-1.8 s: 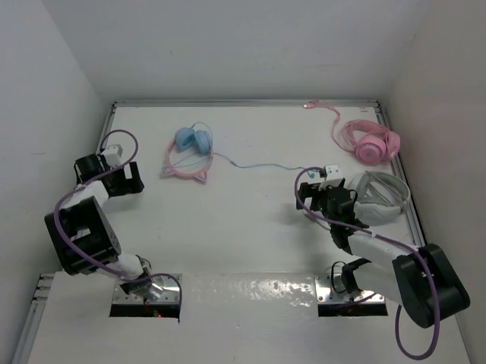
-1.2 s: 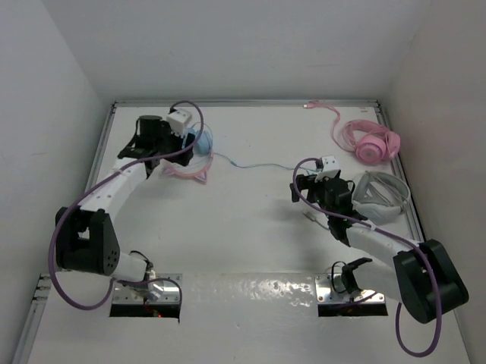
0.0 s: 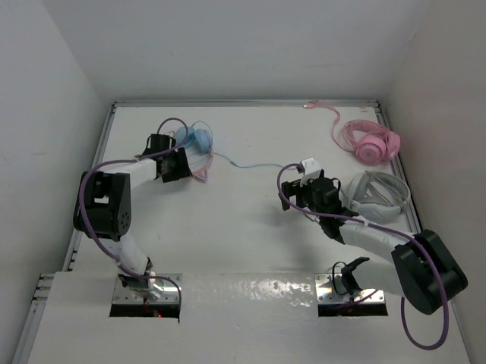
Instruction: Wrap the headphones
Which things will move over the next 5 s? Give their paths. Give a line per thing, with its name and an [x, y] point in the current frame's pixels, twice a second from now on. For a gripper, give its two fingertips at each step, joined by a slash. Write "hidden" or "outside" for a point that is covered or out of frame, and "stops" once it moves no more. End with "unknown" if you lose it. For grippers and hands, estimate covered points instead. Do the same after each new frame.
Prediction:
blue and pink cat-ear headphones: [190, 153] [190, 141] [190, 141] [190, 140] [195, 142] [201, 144] [198, 152] [202, 158] [209, 160] [213, 150] [216, 135]
robot's left gripper: [179, 177]/[190, 174] [176, 170]/[186, 166] [169, 167]/[184, 161] [171, 163]/[186, 155] [175, 150]/[175, 150] [170, 141]/[171, 141] [179, 101]/[179, 102] [193, 138]/[193, 139] [195, 130]/[196, 131] [205, 107]/[205, 108] [201, 103]/[202, 103]
robot's right gripper: [281, 192]/[304, 184] [280, 193]/[302, 184] [278, 196]/[300, 187] [278, 197]/[299, 187] [277, 197]/[299, 186] [276, 192]/[298, 180] [263, 166]/[280, 149] [252, 171]/[268, 150] [263, 176]/[274, 162] [258, 167]/[274, 150] [223, 157]/[234, 135]

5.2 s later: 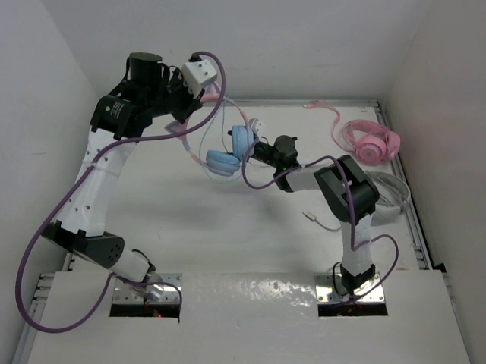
blue and pink cat-ear headphones: [215, 135] [210, 155] [207, 174] [209, 183] [212, 191] [217, 189] [227, 138] [228, 117] [225, 112] stops
robot's left gripper: [200, 103]/[201, 103] [191, 122]/[192, 123] [194, 145]/[195, 146] [200, 156]/[200, 157] [207, 162]/[207, 163] [211, 157]/[211, 158] [206, 99]/[207, 100] [200, 90]/[201, 90] [199, 87]/[200, 88] stops
robot's right gripper: [218, 151]/[228, 132] [261, 144]/[261, 144] [303, 100]/[303, 100] [303, 62]/[303, 62] [294, 74]/[294, 74] [281, 107]/[281, 107] [241, 156]/[245, 153] [234, 164]/[240, 159] [250, 168]/[261, 157] [240, 182]/[248, 165] [232, 188]/[236, 172]

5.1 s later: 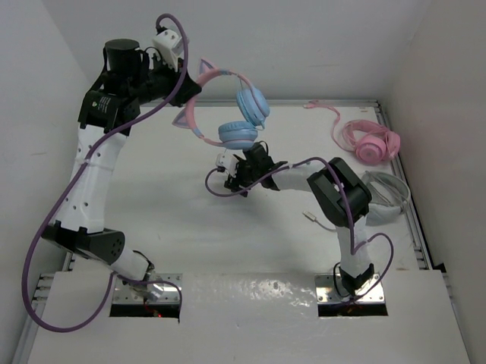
blue and pink cat-ear headphones: [223, 109] [218, 99] [200, 92] [194, 113] [200, 141] [201, 140] [201, 127] [203, 126] [203, 134] [212, 167] [217, 168]
robot's left gripper: [197, 86]/[198, 86] [188, 80]/[189, 81] [168, 93]/[169, 93] [160, 111]/[161, 111] [183, 134]/[183, 135] [176, 125]/[177, 125] [175, 110]/[176, 111] [179, 109]/[180, 109] [179, 116]/[180, 116] [197, 144]/[198, 145] [200, 143]/[201, 143]
robot's right gripper: [234, 188]/[237, 173] [234, 192]/[234, 192] [210, 233]/[210, 233] [195, 222]/[195, 222] [221, 181]/[221, 181] [246, 167]/[246, 167] [250, 166]/[250, 166] [250, 168]/[250, 168] [250, 164]/[250, 164] [263, 127]/[263, 127] [276, 112]/[276, 112]

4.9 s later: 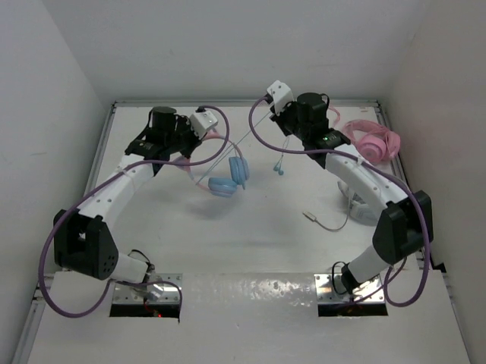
blue and pink cat-ear headphones: [216, 167] [218, 171] [218, 163] [214, 157] [213, 155] [213, 157] [216, 159] [217, 159] [211, 154] [206, 131] [207, 121]
robot's left gripper: [199, 140]/[200, 141] [202, 144]/[203, 145] [198, 139]/[199, 140] [193, 133]/[194, 134] [193, 133]/[193, 134] [193, 134]/[194, 135] [194, 139]/[198, 142] [195, 139]/[199, 142] [191, 138]/[192, 139] [185, 104]/[186, 105] [187, 103]/[188, 104]
robot's right gripper: [279, 113]/[279, 113] [266, 119]/[266, 119] [260, 155]/[274, 143] [251, 152]/[270, 135] [231, 157]/[251, 141] [232, 153]/[239, 148] [234, 155]/[243, 149] [235, 153]/[244, 147] [232, 147]/[251, 130] [252, 146]/[268, 129] [229, 150]/[242, 132]

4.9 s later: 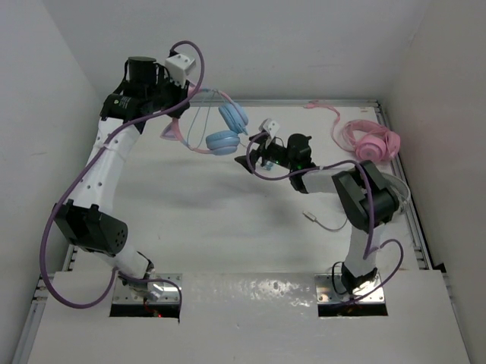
blue and pink cat-ear headphones: [208, 123] [206, 118] [203, 105] [197, 103] [199, 123] [204, 147] [212, 160] [219, 158] [224, 157] [225, 157] [224, 167]
robot's left gripper: [186, 103]/[187, 104] [185, 100]/[187, 101] [181, 90]/[182, 90] [183, 93]/[184, 93] [174, 121]/[175, 121] [178, 134]/[180, 134] [190, 138]/[191, 139] [200, 139]/[201, 140] [206, 137]/[207, 138] [206, 136]/[208, 138] [208, 140]/[210, 142]
robot's right gripper: [237, 156]/[250, 138] [225, 137]/[231, 130] [234, 155]/[234, 155] [196, 190]/[196, 190] [177, 203]/[177, 203] [198, 180]/[198, 180] [240, 135]/[240, 135] [242, 128]/[242, 128] [244, 131]/[244, 131] [241, 128]/[241, 128] [238, 127]/[240, 125]

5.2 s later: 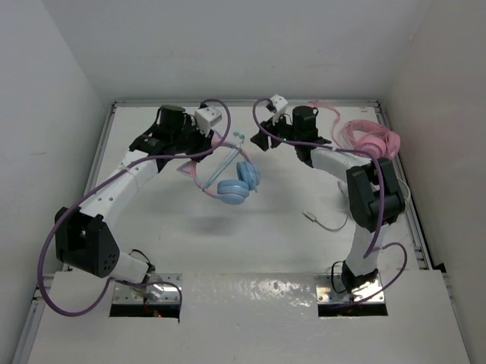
blue and pink cat-ear headphones: [223, 173] [218, 170] [203, 167] [168, 172] [153, 174] [153, 174] [152, 168] [152, 157] [151, 144] [149, 136] [148, 136]
robot's left gripper: [210, 148]/[211, 149] [203, 144]/[205, 145] [175, 144]/[177, 145] [139, 158]/[141, 158] [129, 161]/[131, 161] [131, 159]/[132, 160] [131, 155]/[133, 155] [131, 144]/[133, 145] [130, 136]/[132, 137] [124, 128]/[131, 129] [111, 122]/[128, 121]
robot's right gripper: [252, 138]/[261, 130] [258, 163]/[268, 153] [267, 170]/[277, 161] [269, 179]/[280, 169] [271, 182]/[281, 173] [272, 184]/[284, 175] [273, 186]/[284, 177] [273, 187]/[284, 179] stops

